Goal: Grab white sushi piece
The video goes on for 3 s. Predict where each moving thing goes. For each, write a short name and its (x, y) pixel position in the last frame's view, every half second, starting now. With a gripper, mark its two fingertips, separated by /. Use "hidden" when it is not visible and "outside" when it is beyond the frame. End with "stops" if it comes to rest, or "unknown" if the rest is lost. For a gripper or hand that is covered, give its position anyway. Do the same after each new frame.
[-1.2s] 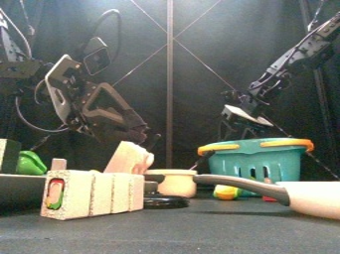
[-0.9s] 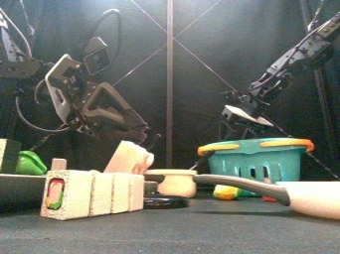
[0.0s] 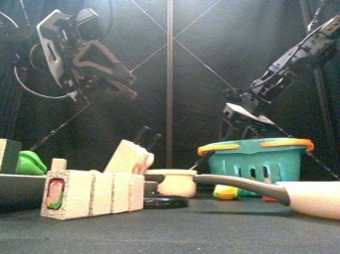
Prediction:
left gripper: (135, 80)/(135, 96) (110, 97)/(112, 111) (82, 120)/(78, 125) (65, 143)/(60, 145) (64, 151)/(59, 152) (63, 158)/(58, 158) (63, 166)/(57, 165)

